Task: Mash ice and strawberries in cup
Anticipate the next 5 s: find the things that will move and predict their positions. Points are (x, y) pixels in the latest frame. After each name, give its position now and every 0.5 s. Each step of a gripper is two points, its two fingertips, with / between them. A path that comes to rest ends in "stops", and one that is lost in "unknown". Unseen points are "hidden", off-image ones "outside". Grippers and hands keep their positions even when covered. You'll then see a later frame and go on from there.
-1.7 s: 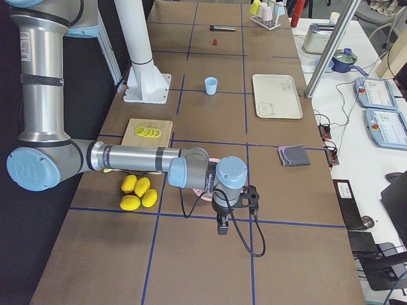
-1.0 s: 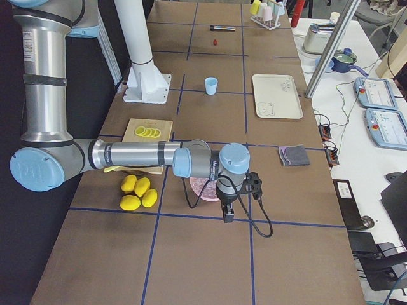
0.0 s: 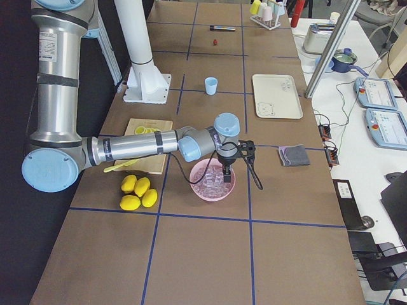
clear ice cube: (220, 186) (220, 186) (220, 186) (220, 185) (223, 181) (226, 159) (230, 132) (233, 105) (228, 92) (220, 84) (214, 78)
robot's right gripper: (227, 163)/(227, 181) (222, 167)/(222, 183) (219, 171)/(220, 186) (219, 174)/(220, 185) (221, 176)/(221, 182) (225, 166)/(226, 171) (238, 139)/(239, 144) (238, 102)/(238, 106) (226, 79)/(226, 82) (219, 74)/(219, 77) (216, 78)/(215, 80)

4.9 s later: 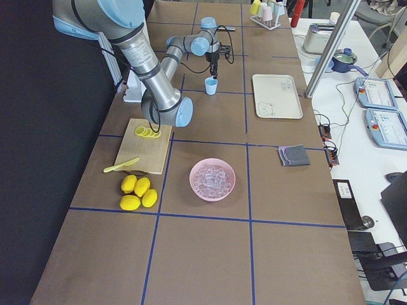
robot's right gripper: (216, 77)/(215, 80) (214, 79)/(213, 81) (213, 73)/(211, 82) (223, 77)/(221, 88) (225, 100)/(225, 113) (217, 131)/(220, 146) (209, 150)/(214, 166) (206, 160)/(212, 174) (206, 167)/(211, 179) stops

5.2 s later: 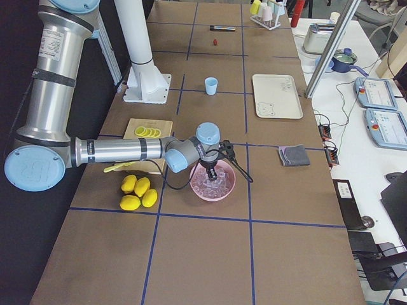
clear ice cube: (212, 179) (212, 179) (212, 179) (212, 179) (212, 179) (212, 179) (212, 178) (212, 173) (215, 143) (218, 113) (221, 83)
robot's right gripper: (207, 168)/(211, 179) (207, 168)/(211, 178) (206, 169)/(210, 180) (206, 170)/(210, 180) (206, 170)/(209, 179) (206, 171)/(209, 178) (206, 172)/(208, 176) (208, 167)/(209, 171) (219, 140)/(220, 144) (229, 101)/(229, 104) (221, 79)/(221, 81)

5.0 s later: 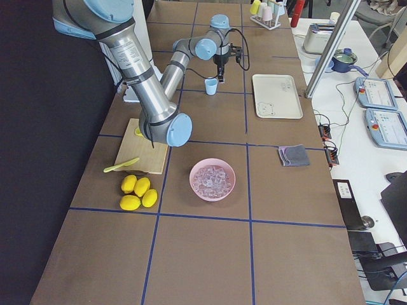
robot's right gripper: (221, 78)/(220, 81) (214, 74)/(214, 76) (212, 76)/(212, 78) (211, 72)/(210, 79) (221, 75)/(219, 85) (225, 97)/(226, 109) (218, 132)/(223, 145) (209, 157)/(215, 172) (206, 171)/(212, 185) (204, 175)/(209, 187) (204, 176)/(208, 186)

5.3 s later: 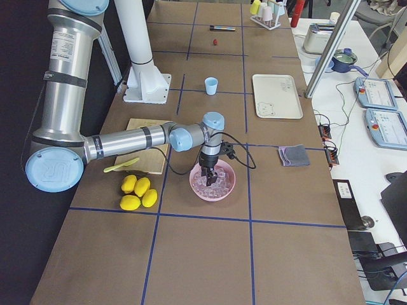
clear ice cube: (209, 184) (209, 184) (209, 184) (211, 184) (213, 179) (216, 145) (218, 110) (219, 85) (214, 82) (210, 79) hidden
robot's right gripper: (205, 177)/(210, 186) (206, 178)/(211, 186) (206, 180)/(210, 187) (208, 182)/(210, 185) (213, 175)/(215, 178) (229, 136)/(230, 139) (227, 94)/(227, 97) (217, 79)/(217, 81) (211, 78)/(211, 80) stops

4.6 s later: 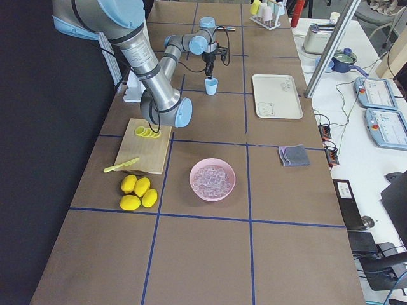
robot's left gripper: outside/(220, 0) outside/(220, 0) outside/(220, 0) outside outside/(229, 2) outside/(230, 2) (232, 5)/(227, 9) (225, 21)/(221, 25) (221, 33)/(217, 38) (217, 38)/(214, 44) (216, 40)/(213, 45)
robot's right gripper: (211, 78)/(210, 80) (212, 74)/(210, 81) (228, 71)/(225, 81) (246, 98)/(248, 111) (246, 145)/(253, 162) (211, 192)/(215, 215) (198, 201)/(199, 225) stops

